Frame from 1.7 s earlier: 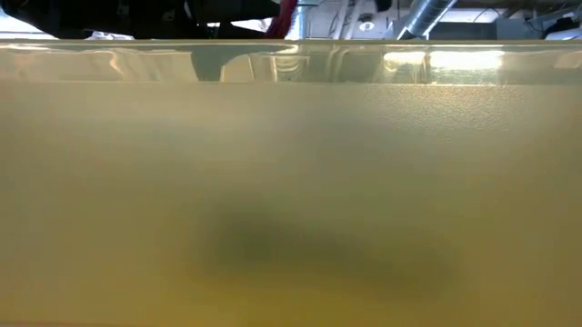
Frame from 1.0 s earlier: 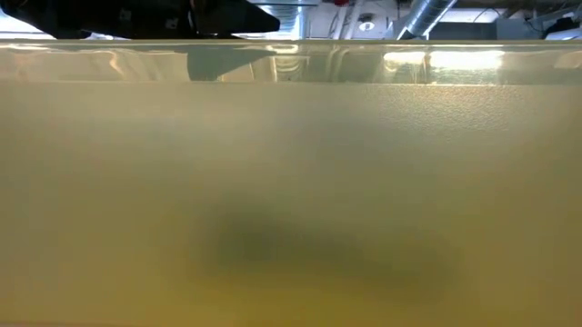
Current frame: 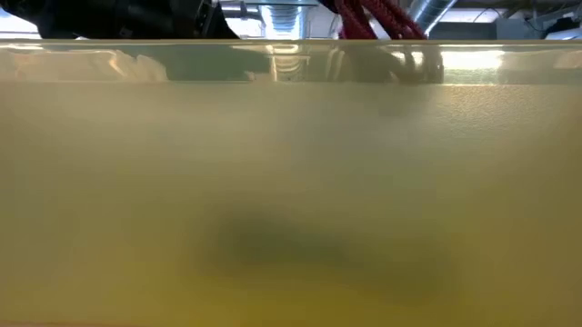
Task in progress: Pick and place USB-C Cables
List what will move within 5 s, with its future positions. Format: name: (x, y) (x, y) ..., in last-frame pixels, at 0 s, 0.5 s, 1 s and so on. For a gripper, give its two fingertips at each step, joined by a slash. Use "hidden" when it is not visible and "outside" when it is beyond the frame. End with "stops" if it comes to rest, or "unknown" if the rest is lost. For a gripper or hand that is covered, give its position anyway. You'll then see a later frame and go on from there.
translucent yellow plastic bin: (296, 185) (296, 185) (296, 185) (296, 185) (296, 185) (296, 185) (304, 186) (340, 178) (336, 146) (331, 189) (331, 189)
red braided cable: (380, 32) (358, 38) (336, 45) (311, 64) (323, 136) (355, 182) (364, 209) hidden hidden hidden hidden
left gripper: (253, 53)/(235, 77) (247, 54)/(231, 78) (241, 56)/(227, 79) (236, 54)/(224, 77) (227, 50)/(216, 77) (227, 52)/(216, 77) (228, 52)/(217, 77) (231, 55)/(220, 76) (231, 58)/(220, 77) stops
right gripper: (333, 11)/(350, 0) (313, 7)/(331, 0) (293, 3)/(311, 0) (264, 0)/(284, 0) (238, 55)/(259, 50) (268, 114)/(291, 114) (264, 154)/(304, 157) (283, 203)/(318, 203) (277, 192)/(309, 191) (232, 173)/(264, 168) (315, 48)/(322, 45)

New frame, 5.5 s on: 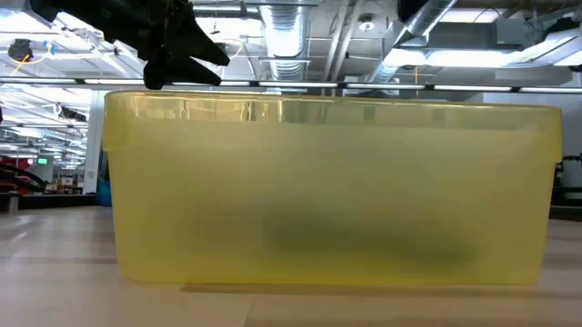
left gripper: (229, 63)/(221, 83) (239, 62)/(234, 80) (300, 100)/(283, 110) (344, 134)/(322, 142) (374, 158)/(347, 166) (380, 154)/(353, 162) (387, 150)/(359, 159) (379, 167)/(352, 174) (354, 159)/(327, 166) (282, 138)/(257, 142) (268, 142)/(238, 150)
right gripper: (396, 0)/(405, 18) (407, 107)/(423, 105) (408, 101)/(422, 104) (451, 88)/(461, 98) (471, 96)/(486, 104) (471, 94)/(484, 104) (470, 93)/(482, 104) (470, 94)/(481, 104) (468, 93)/(480, 104) (481, 89)/(491, 101) (484, 86)/(492, 98)

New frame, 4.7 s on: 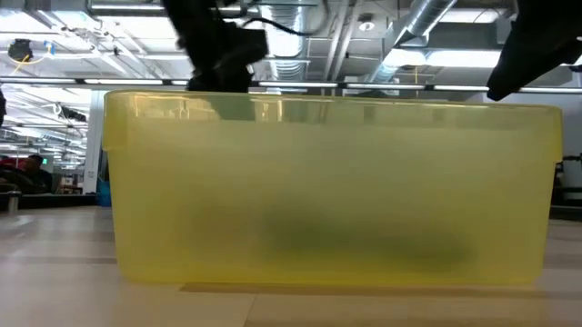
left gripper: (253, 129)/(229, 133) (277, 150)/(244, 162) (268, 191)/(232, 198) (259, 195)/(238, 200) (254, 185)/(245, 188) (259, 145)/(250, 149) (248, 54)/(239, 56) (226, 0)/(218, 0) (221, 0)/(214, 0) (258, 0)/(251, 0) (277, 0)/(271, 0)
right gripper: (486, 87)/(495, 100) (482, 84)/(490, 97) (478, 84)/(486, 96) (462, 84)/(472, 97) (453, 84)/(464, 96) (426, 90)/(441, 101) (398, 51)/(410, 64) (364, 16)/(375, 26) (341, 0)/(350, 0) outside outside

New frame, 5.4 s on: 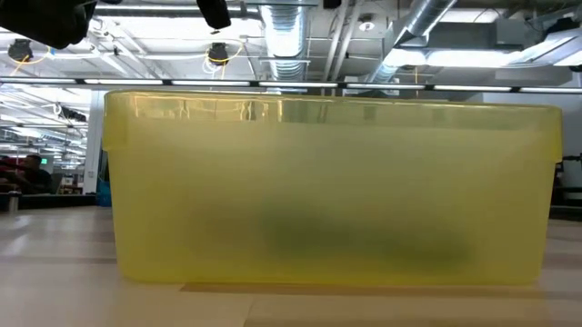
white cable: hidden hidden hidden hidden hidden (314, 38) (312, 50) (307, 64) (307, 87) (298, 109) hidden
left gripper: (277, 0)/(271, 0) (275, 0)/(269, 0) (273, 0)/(266, 0) (273, 0)/(267, 0) (256, 0)/(260, 13) (237, 1)/(239, 27) (224, 15)/(224, 42) (217, 43)/(213, 65) (212, 64)/(206, 84) stops
right gripper: outside outside outside outside (305, 0)/(314, 0) (296, 26)/(303, 41) (300, 63)/(308, 80) (314, 95)/(326, 104) (332, 138)/(348, 142) (322, 155)/(357, 156) (316, 162)/(359, 162)

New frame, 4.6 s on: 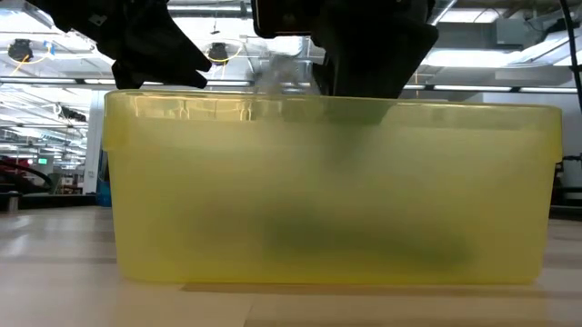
left gripper: (212, 64)/(206, 84) (216, 68)/(210, 86) (240, 90)/(230, 105) (268, 142)/(244, 154) (268, 193)/(236, 200) (259, 198)/(247, 203) (257, 168)/(246, 172) (250, 133)/(241, 137) (227, 82)/(219, 85) (205, 31)/(197, 32) (193, 0)/(186, 0)
right gripper: (320, 159)/(359, 159) (322, 136)/(363, 134) (344, 32)/(380, 25) outside outside outside outside outside outside outside outside

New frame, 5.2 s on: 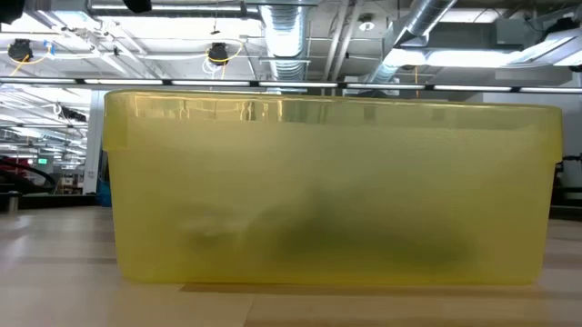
teal braided cable: hidden hidden hidden hidden hidden (258, 16) (349, 31) (373, 40) (353, 54) (344, 69) (345, 81)
left gripper: (195, 0)/(188, 0) (209, 0)/(202, 0) (218, 0)/(211, 0) (221, 0)/(216, 0) (225, 0)/(221, 0) (224, 0)/(223, 0) (218, 0)/(221, 6) (218, 0)/(221, 14) (217, 0)/(220, 21) (216, 6)/(219, 27) (215, 16)/(219, 30)
right gripper: outside outside outside outside outside (265, 2)/(272, 8) (326, 11)/(327, 31) (350, 27)/(348, 48) (336, 51)/(337, 72) (332, 76)/(337, 93) (337, 99)/(346, 111)

